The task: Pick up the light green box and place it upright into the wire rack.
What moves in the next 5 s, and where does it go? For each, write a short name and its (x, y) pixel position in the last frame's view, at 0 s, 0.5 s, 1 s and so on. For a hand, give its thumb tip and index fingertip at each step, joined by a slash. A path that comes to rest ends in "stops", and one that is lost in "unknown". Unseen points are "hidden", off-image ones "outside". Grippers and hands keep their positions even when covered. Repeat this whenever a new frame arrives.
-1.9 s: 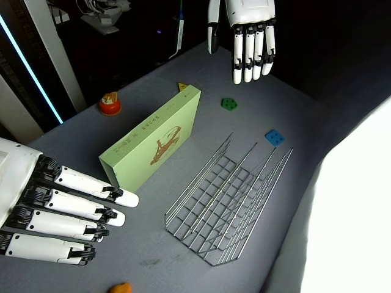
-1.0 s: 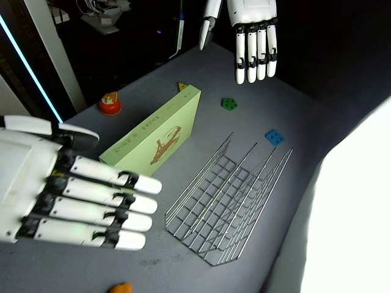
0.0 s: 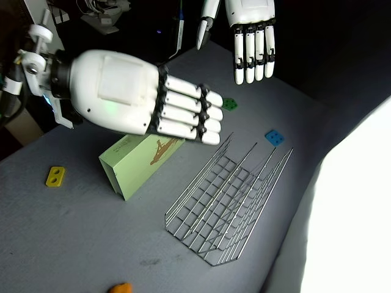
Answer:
light green box: (153, 140) (150, 137) (155, 142) (154, 141) (152, 139) (151, 138) (144, 136) (152, 130) (177, 123) (199, 122) (208, 140)
left white robot hand: (164, 95)/(222, 101) (152, 106)/(212, 107) (154, 106)/(215, 104) (150, 116)/(206, 118) (149, 121)/(203, 124) (145, 123)/(196, 128) (141, 125)/(173, 127) (147, 116)/(181, 120) (174, 103)/(214, 105) (198, 98)/(239, 101) (208, 121)/(249, 122)

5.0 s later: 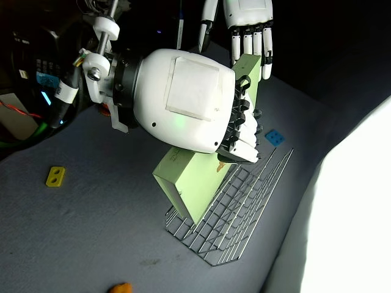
light green box: (208, 140) (208, 145) (207, 146) (208, 149) (210, 154) (211, 166) (209, 177) (208, 177) (211, 175) (215, 178) (217, 179)
left white robot hand: (208, 121)/(249, 122) (207, 128)/(246, 131) (207, 127)/(246, 129) (207, 131)/(246, 134) (208, 141)/(247, 146) (209, 155)/(247, 162) (206, 165)/(243, 172) (205, 162)/(242, 170) (206, 159)/(246, 167) (208, 158)/(258, 168) (218, 146)/(263, 178)

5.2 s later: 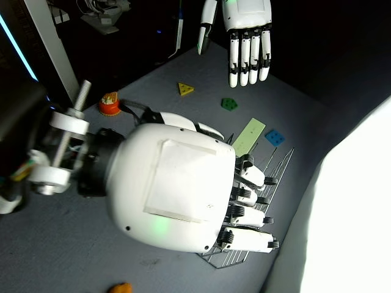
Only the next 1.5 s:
left white robot hand: (225, 139)/(263, 185) (182, 147)/(219, 213) (154, 151)/(180, 221) (138, 153)/(145, 215)
right white robot hand: (200, 54)/(233, 87) (201, 55)/(233, 86) (203, 55)/(234, 80) (206, 55)/(234, 70)

